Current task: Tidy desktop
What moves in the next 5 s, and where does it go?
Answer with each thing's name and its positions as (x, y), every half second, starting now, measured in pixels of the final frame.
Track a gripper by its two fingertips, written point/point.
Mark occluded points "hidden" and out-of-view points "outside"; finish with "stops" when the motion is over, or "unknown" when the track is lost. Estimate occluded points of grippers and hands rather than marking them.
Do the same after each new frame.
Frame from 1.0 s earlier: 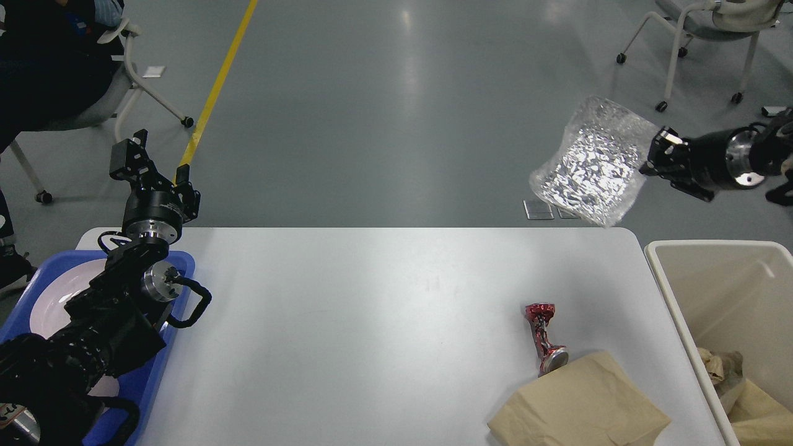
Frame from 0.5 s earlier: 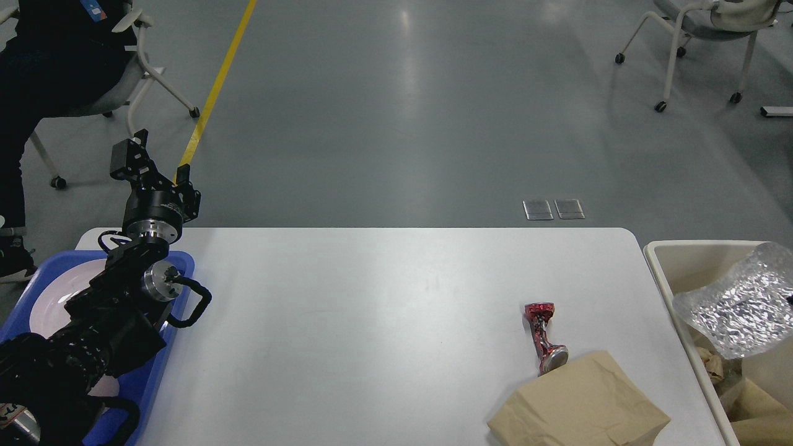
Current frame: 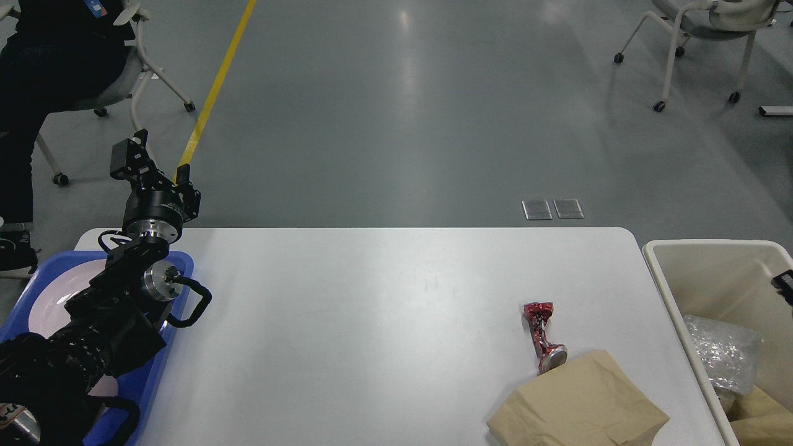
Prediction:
crumpled silver foil: (720, 353) (708, 346) stops
crushed red can: (544, 337) (544, 337) (544, 337) (544, 337) (544, 337) (544, 337) (550, 327) (569, 230) (594, 113) (645, 199) (690, 298)
robot's right gripper: (781, 280)/outside (662, 195)/(714, 220) (531, 208)/(592, 213) (510, 309)/(560, 309) (521, 314)/(567, 311) (531, 320)/(555, 318) (544, 324)/(544, 324) (560, 215)/(560, 215) (572, 109)/(572, 109) (717, 200)/(717, 200) (772, 270)/outside

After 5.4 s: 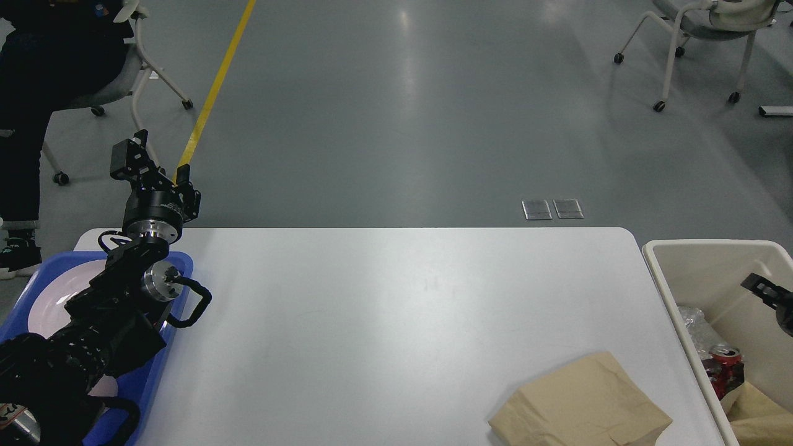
brown paper bag: (580, 408) (580, 408) (580, 408) (580, 408) (585, 407) (610, 399) (623, 343) (644, 220) (748, 213) (774, 306) (749, 315)
robot's right gripper: (750, 289)/outside (690, 263)/(746, 290) (682, 307)/(751, 346) (628, 393)/(682, 439) (625, 408)/outside (667, 428)/(667, 428) (677, 325)/(677, 325) (700, 136)/(700, 136) outside outside (740, 202)/(718, 248)

